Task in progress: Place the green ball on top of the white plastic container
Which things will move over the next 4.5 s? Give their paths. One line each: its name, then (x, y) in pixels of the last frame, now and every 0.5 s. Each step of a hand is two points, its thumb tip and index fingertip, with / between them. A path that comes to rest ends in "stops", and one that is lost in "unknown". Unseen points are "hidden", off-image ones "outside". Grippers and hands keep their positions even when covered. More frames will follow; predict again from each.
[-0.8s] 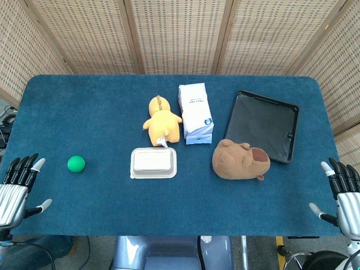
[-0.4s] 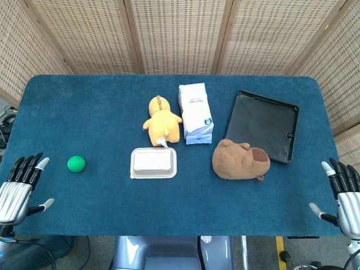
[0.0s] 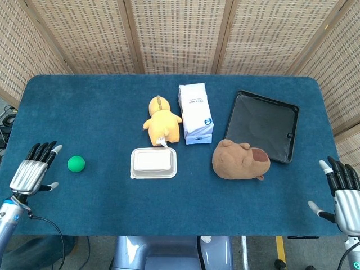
green ball: (76, 164) (76, 164) (75, 163) (81, 159) (120, 148) (144, 154) (149, 157) (148, 157) (146, 157) (141, 159)
left robot hand: (57, 184)/(61, 146) (73, 177)/(81, 143) (77, 173)/(82, 147) (84, 169)/(87, 149) (121, 159)/(127, 139) (142, 165)/(152, 146) (147, 167)/(159, 148) (144, 166)/(158, 143) (129, 165)/(140, 134) (77, 161)/(74, 119)
right robot hand: (309, 202)/(321, 161) (308, 202)/(319, 161) (309, 201)/(320, 161) (310, 200)/(322, 160) (313, 199)/(325, 159) (317, 197)/(332, 157) (319, 196)/(333, 157) (319, 197)/(334, 158) (318, 198)/(332, 159) (314, 201)/(327, 161)

